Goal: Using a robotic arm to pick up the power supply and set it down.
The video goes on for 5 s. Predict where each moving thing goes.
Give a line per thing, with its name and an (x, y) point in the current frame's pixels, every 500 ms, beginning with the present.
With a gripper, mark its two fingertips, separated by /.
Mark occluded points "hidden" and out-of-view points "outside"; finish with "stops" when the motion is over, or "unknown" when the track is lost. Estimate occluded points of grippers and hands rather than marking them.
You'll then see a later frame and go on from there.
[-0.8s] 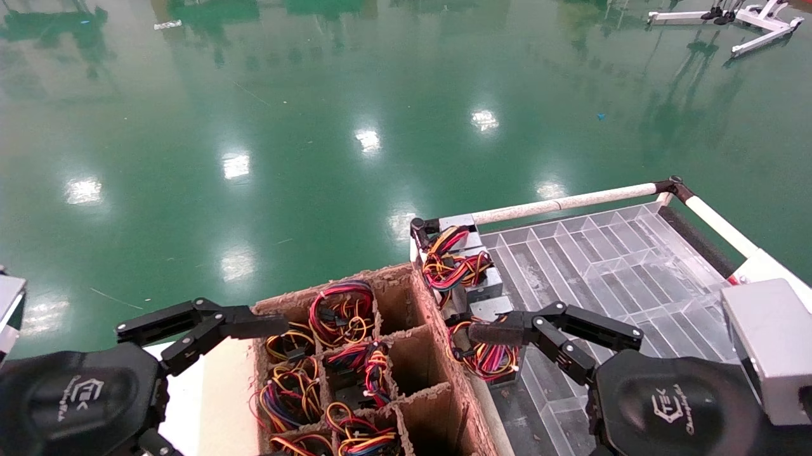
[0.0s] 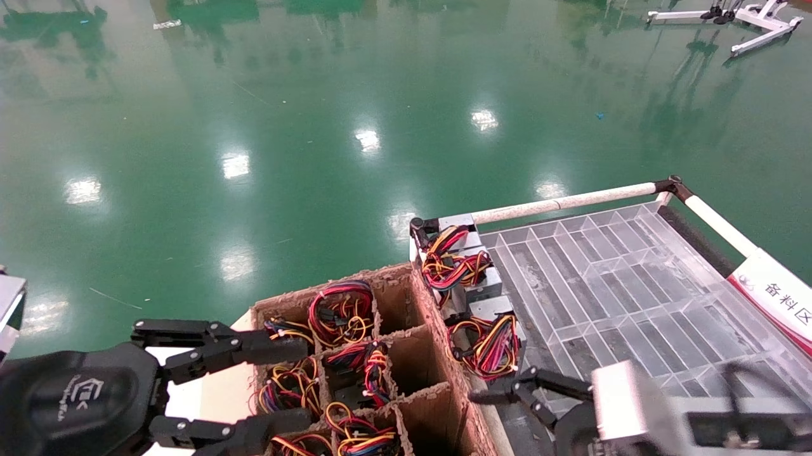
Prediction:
gray power supply with black cables: hidden hidden hidden hidden hidden hidden (485, 395) (563, 343) (617, 302) (612, 340) (583, 380)
robot's left gripper: (301, 424)/(300, 339) (309, 392)/(308, 363) (310, 380)/(310, 373) (310, 380)/(310, 373) (309, 388)/(309, 367) (304, 414)/(303, 346) (291, 445)/(291, 326) outside/(285, 320) stops
robot's right gripper: outside/(472, 415) outside/(450, 453) outside outside outside outside (494, 352)/(494, 346) (590, 238)/(591, 233) (660, 214)/(661, 210) (643, 251)/(644, 247) (583, 306)/(584, 302)

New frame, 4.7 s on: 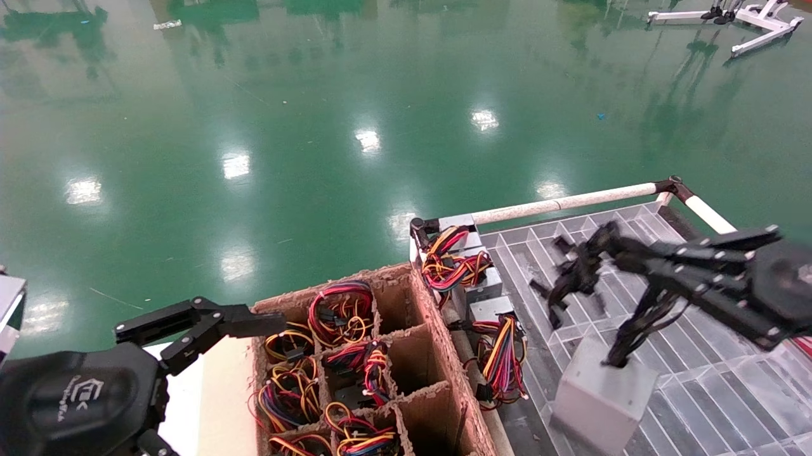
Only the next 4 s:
gray power supply with black cables: (601, 371) (571, 386) (541, 400) (547, 405) (553, 409) (547, 417) (543, 423) stops
robot's right gripper: (619, 273)/(620, 269) (566, 322)/(567, 318) (550, 340)/(551, 337) (570, 347)/(571, 344) (577, 353)/(578, 349) (575, 356)/(579, 345) (561, 369)/(568, 335) (537, 391)/(543, 330) (515, 419)/(518, 335)

